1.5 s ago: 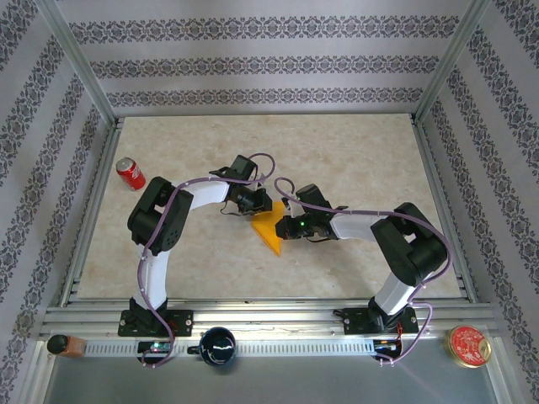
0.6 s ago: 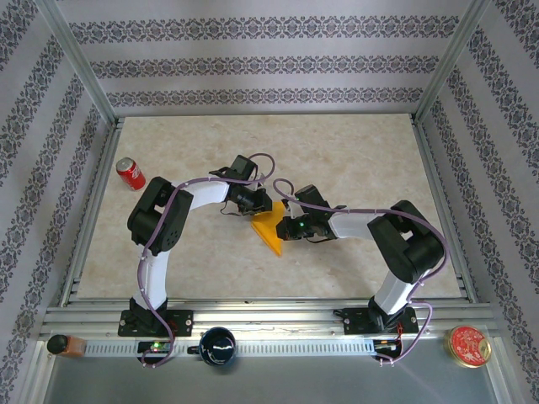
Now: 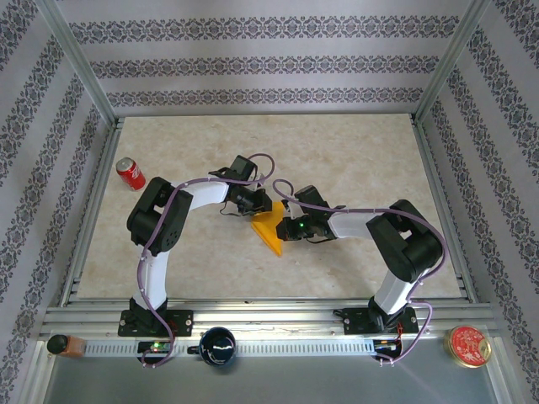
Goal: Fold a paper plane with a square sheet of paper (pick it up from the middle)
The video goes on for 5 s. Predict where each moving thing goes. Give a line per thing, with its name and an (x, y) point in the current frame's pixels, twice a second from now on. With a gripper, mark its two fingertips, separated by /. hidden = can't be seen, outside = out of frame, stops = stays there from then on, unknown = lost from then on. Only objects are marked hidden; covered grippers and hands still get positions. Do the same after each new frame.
robot's left gripper: (267, 212)/(270, 211) (263, 205)/(270, 203) (256, 216)/(257, 215) (266, 221)/(268, 220) (268, 227)/(269, 226) (268, 229)/(270, 228) (269, 231)/(271, 230) (267, 234)/(269, 233) stops
robot's right gripper: (277, 234)/(277, 234) (277, 233)/(277, 233) (277, 233)/(277, 233) (277, 233)/(277, 233) (277, 233)/(277, 233) (277, 233)/(277, 233) (277, 233)/(277, 233) (277, 233)/(277, 233) (276, 233)/(277, 233) (270, 229)/(273, 230) (270, 245)/(270, 245)

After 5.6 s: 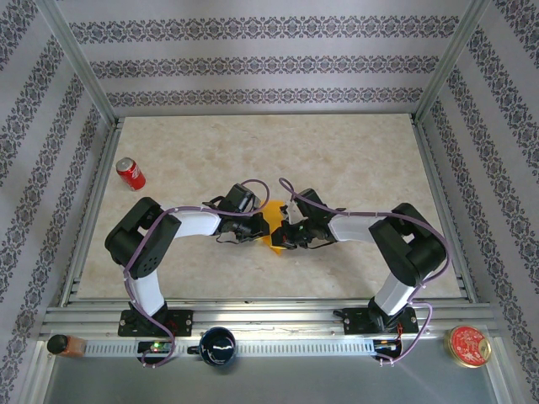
robot's right gripper: (270, 245)/(270, 245) (271, 248)/(271, 248) (273, 255)/(273, 255) (273, 250)/(273, 250) (269, 252)/(270, 252) (273, 258)/(274, 258) (270, 249)/(271, 249) (268, 246)/(268, 247) (271, 249)/(271, 249) stops

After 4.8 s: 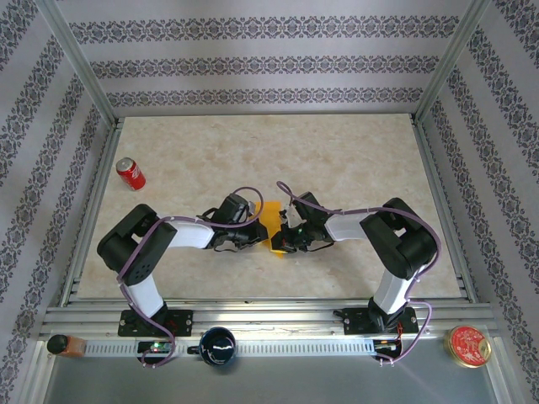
robot's left gripper: (265, 237)/(267, 236) (260, 234)/(262, 232) (247, 227)/(250, 226) (257, 221)/(260, 219) (259, 231)/(262, 230) (259, 231)/(262, 230) (259, 231)/(261, 230) (258, 232)/(260, 231) (254, 233)/(257, 231) (264, 232)/(266, 232) (247, 231)/(250, 230)

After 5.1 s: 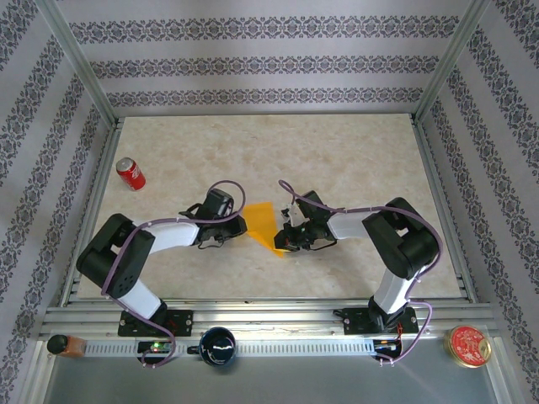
robot's left gripper: (242, 229)/(245, 228) (240, 222)/(248, 219) (240, 224)/(248, 220) (241, 227)/(250, 222) (244, 223)/(253, 217) (248, 223)/(256, 216) (253, 220)/(258, 215) (251, 214)/(252, 214) stops
robot's right gripper: (274, 248)/(275, 248) (282, 227)/(286, 229) (278, 228)/(281, 230) (277, 230)/(278, 230) (277, 225)/(278, 225) (279, 223)/(279, 223) (279, 222)/(280, 223) (286, 226)/(290, 228) (285, 234)/(293, 230) (286, 238)/(294, 231) (276, 239)/(284, 231)

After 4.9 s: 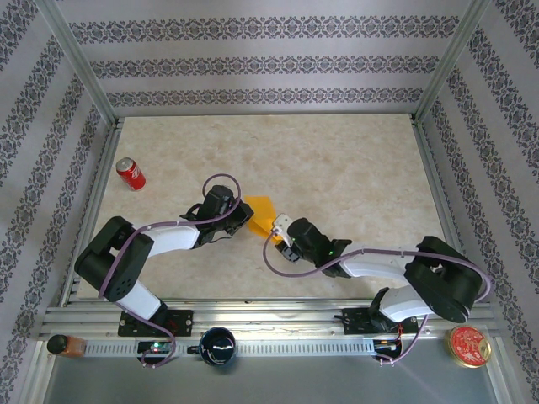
robot's right gripper: (279, 241)/(287, 233) (273, 239)/(280, 231) (270, 238)/(276, 230) (272, 236)/(276, 231) (273, 236)/(277, 232) (275, 235)/(277, 233) (275, 235)/(276, 235) (270, 235)/(271, 235) stops

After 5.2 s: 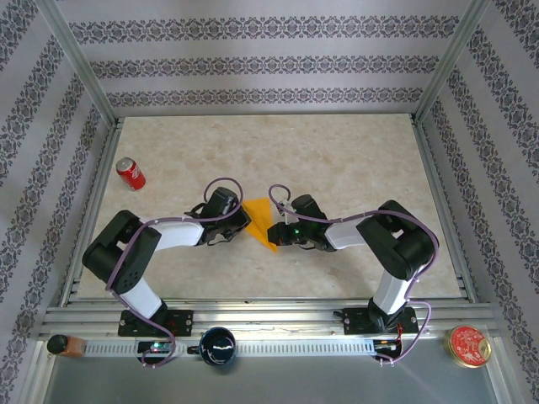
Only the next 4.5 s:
robot's left gripper: (248, 221)/(248, 221) (249, 224)/(249, 224) (247, 226)/(248, 225) (246, 227)/(247, 227) (246, 227)/(246, 227) (246, 224)/(247, 223) (260, 214)/(261, 214) (263, 216)/(265, 215) stops

